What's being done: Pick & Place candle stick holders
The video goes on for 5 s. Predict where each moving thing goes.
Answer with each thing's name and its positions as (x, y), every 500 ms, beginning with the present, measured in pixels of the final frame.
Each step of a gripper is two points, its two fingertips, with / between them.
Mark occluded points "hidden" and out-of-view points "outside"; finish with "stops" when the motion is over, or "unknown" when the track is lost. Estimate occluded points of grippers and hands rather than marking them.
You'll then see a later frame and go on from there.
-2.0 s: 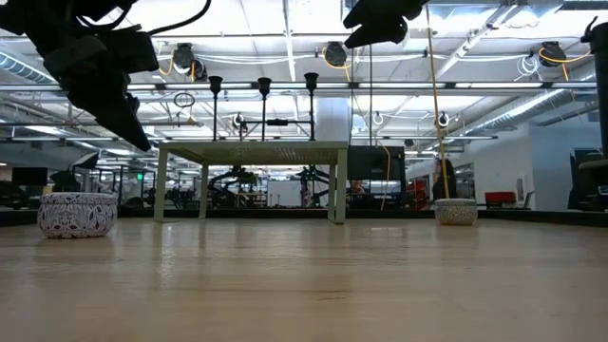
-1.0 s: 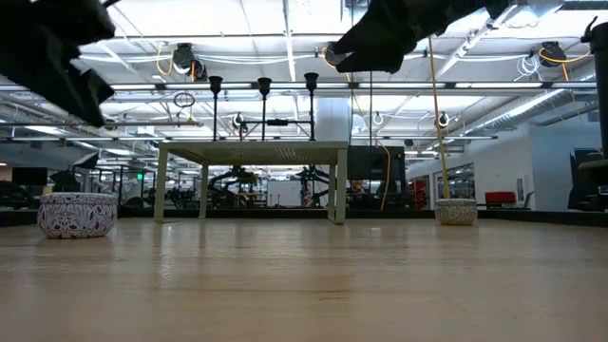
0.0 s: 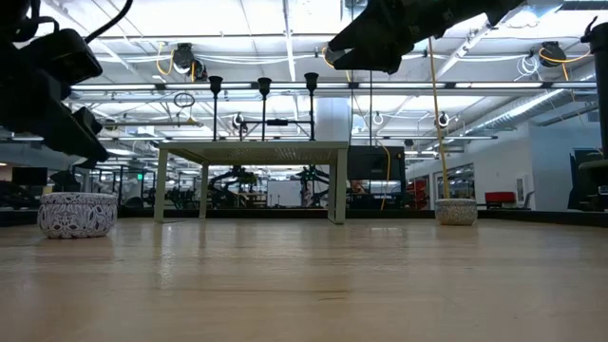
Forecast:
purple and white patterned candle tin: (78, 215) (78, 215) (78, 215) (78, 215) (89, 215) (93, 215) (95, 215) (95, 215) (100, 211) (125, 193) (160, 186)
robot's left gripper: (106, 156)/(90, 146) (103, 159)/(85, 150) (112, 162)/(90, 148) (108, 182)/(64, 166) (102, 201)/(57, 189) (126, 176)/(80, 167) (123, 188)/(81, 189) (115, 211)/(77, 216) (114, 222)/(80, 230) (146, 201)/(125, 202) (174, 187)/(165, 185)

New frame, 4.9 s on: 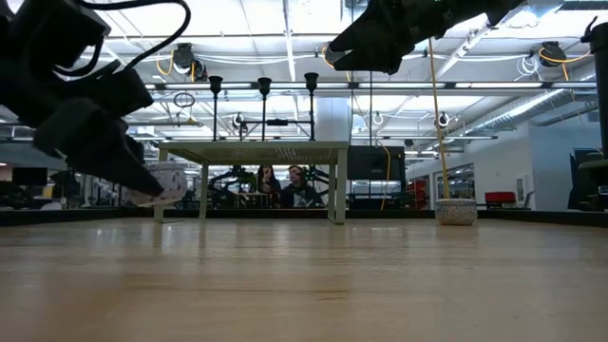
purple and white patterned candle tin: (155, 184) (178, 191) (202, 197) (213, 204) (205, 211) stops
robot's left gripper: (167, 194)/(159, 192) (212, 148)/(210, 145) (229, 104)/(237, 104) (211, 126)/(223, 125) (214, 125)/(214, 118) (171, 118)/(169, 109) (177, 144)/(175, 132) (188, 153)/(180, 147) (205, 184)/(203, 183) (212, 208)/(213, 210) (220, 224)/(222, 228)
robot's right gripper: (334, 50)/(338, 67) (334, 50)/(338, 67) (334, 50)/(338, 67) (334, 50)/(338, 67) (336, 57)/(339, 73) (339, 64)/(342, 80) (337, 60)/(342, 80) (335, 55)/(340, 75) stops

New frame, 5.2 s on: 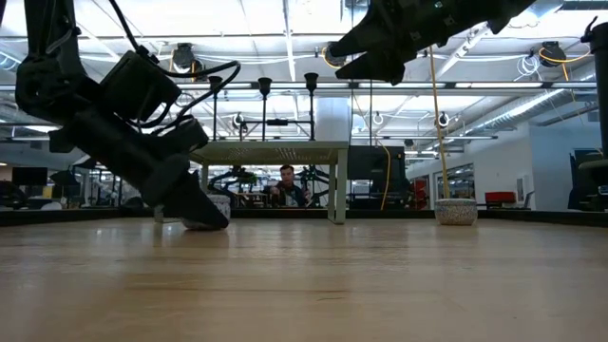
purple and white patterned candle tin: (205, 213) (216, 163) (205, 101) (193, 122) (188, 132) stops
robot's left gripper: (220, 224)/(224, 226) (233, 178)/(240, 167) (221, 109)/(232, 96) (197, 127)/(215, 123) (199, 135)/(214, 131) (200, 110)/(219, 106) (202, 40)/(204, 23) (201, 18)/(194, 3) (204, 35)/(197, 20) (203, 30)/(197, 15) (202, 26)/(196, 11)
robot's right gripper: (334, 55)/(340, 75) (335, 57)/(340, 77) (335, 57)/(340, 77) (335, 57)/(340, 77) (336, 57)/(340, 76) (335, 58)/(340, 76) (364, 72)/(375, 75) (407, 146)/(422, 143) (428, 184)/(445, 183) (439, 192)/(456, 193) (437, 209)/(454, 208)

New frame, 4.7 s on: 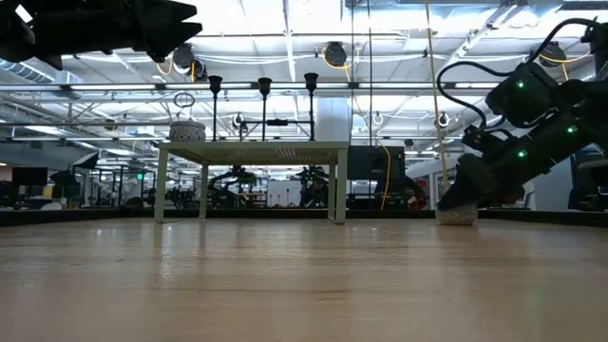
beige patterned candle tin: (456, 212) (456, 212) (444, 185) (432, 157) (420, 130) (322, 82) (270, 107) (266, 131) stops
robot's left gripper: (203, 27)/(196, 11) (203, 27)/(196, 11) (204, 41)/(198, 26) (204, 45)/(198, 29) (204, 54)/(197, 35) (204, 52)/(197, 32) (204, 47)/(194, 27) (204, 47)/(194, 27) (204, 47)/(194, 27) (204, 47)/(194, 27) (204, 53)/(194, 33)
robot's right gripper: (438, 197)/(455, 199) (430, 215)/(446, 213) (429, 220)/(444, 219) (396, 171)/(406, 183) (385, 113)/(382, 140) (276, 63)/(289, 74) (239, 105)/(250, 112) (244, 133)/(255, 136) (247, 129)/(258, 130) (243, 110)/(256, 114) (252, 70)/(257, 80)

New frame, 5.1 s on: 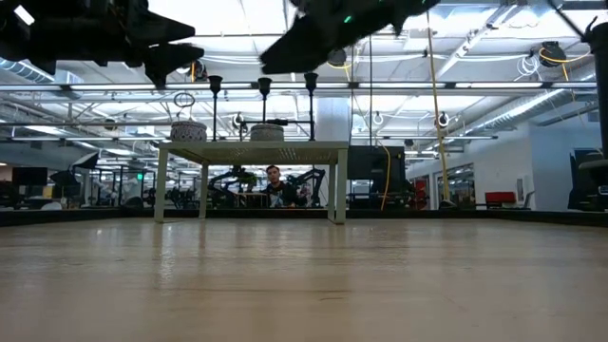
blue patterned candle tin: hidden hidden hidden hidden hidden hidden hidden (525, 194) (409, 149) (315, 119) (310, 132)
robot's left gripper: (204, 52)/(194, 33) (202, 46)/(190, 24) (201, 41)/(186, 15) (201, 42)/(186, 16) (201, 42)/(186, 16) (201, 43)/(187, 16) (203, 47)/(193, 22) (203, 47)/(193, 22) (203, 48)/(193, 23) (202, 60)/(192, 36) (201, 60)/(191, 37)
robot's right gripper: (266, 62)/(268, 72) outside/(381, 19) outside/(485, 36) outside/(528, 53) outside outside outside (497, 183)/(467, 182) (322, 78)/(335, 83) (304, 118)/(317, 123) (299, 128)/(313, 131)

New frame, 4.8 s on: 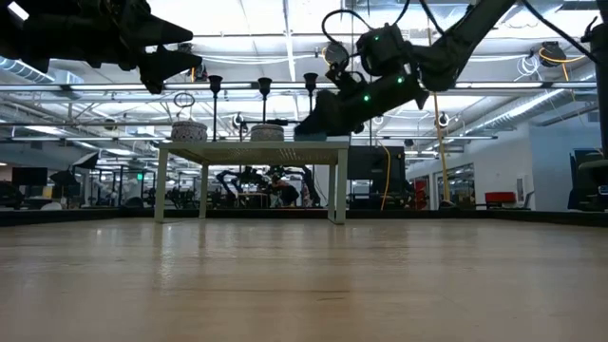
robot's left gripper: (201, 60)/(192, 37) (202, 57)/(192, 34) (184, 31)/(179, 23) (159, 45)/(159, 45) (163, 76)/(163, 76) (165, 102)/(165, 102) (162, 123)/(162, 123) (163, 130)/(163, 128) stops
robot's right gripper: (300, 130)/(313, 133) (302, 99)/(317, 107) (369, 39)/(368, 49) (433, 56)/(433, 57) (456, 67)/(456, 67) (461, 87)/(461, 87) (461, 93)/(461, 94) stops

